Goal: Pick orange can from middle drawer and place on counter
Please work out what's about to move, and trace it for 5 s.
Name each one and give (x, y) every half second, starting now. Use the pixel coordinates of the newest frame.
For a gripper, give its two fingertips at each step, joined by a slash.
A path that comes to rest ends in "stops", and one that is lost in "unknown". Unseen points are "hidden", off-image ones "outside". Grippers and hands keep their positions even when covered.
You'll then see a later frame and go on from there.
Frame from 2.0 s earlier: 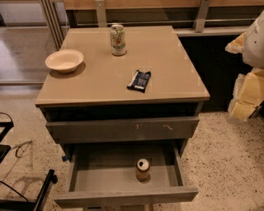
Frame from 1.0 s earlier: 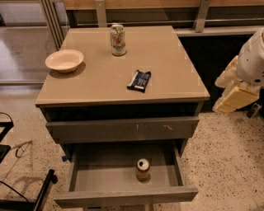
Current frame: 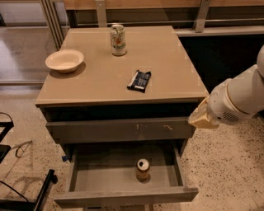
robot gripper with yellow fingers: (189, 122)/(191, 117) (188, 130)/(190, 124) (184, 145)/(186, 141) (172, 166)/(174, 161) (168, 173)/(169, 168) (171, 173)/(172, 168) (169, 173)/(170, 169) (161, 178)/(165, 164) (154, 184)/(160, 160) (148, 183)/(155, 158) (143, 182)/(151, 156)

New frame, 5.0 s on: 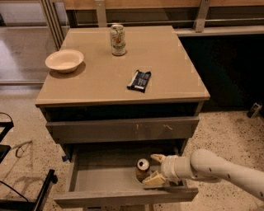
orange can: (143, 170) (143, 170) (143, 170) (143, 171) (142, 173) (142, 173) (142, 173) (142, 168) (142, 158) (142, 145) (143, 133)
robot gripper with yellow fingers: (143, 182)/(151, 156) (140, 180)/(148, 155) (138, 180)/(146, 155) (138, 181)/(144, 157) (137, 180)/(141, 160) (136, 179)/(141, 161) (136, 177)/(141, 161) (136, 173)/(141, 156) (135, 163)/(141, 145) (134, 150)/(141, 130) (134, 137)/(141, 117)

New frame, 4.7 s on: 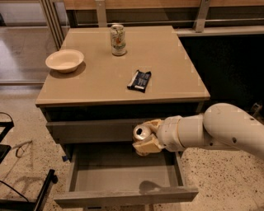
orange can: (142, 140) (144, 129) (145, 118) (148, 107) (155, 98) (161, 88) (170, 77) (178, 68) (180, 68) stops
robot gripper with yellow fingers: (133, 145)/(140, 125) (134, 133)/(142, 113) (134, 121)/(143, 101) (137, 110)/(147, 90) (144, 99)/(153, 82) (151, 88)/(160, 74) (161, 74)/(168, 63) (169, 64)/(176, 54) (172, 64)/(178, 55) stops

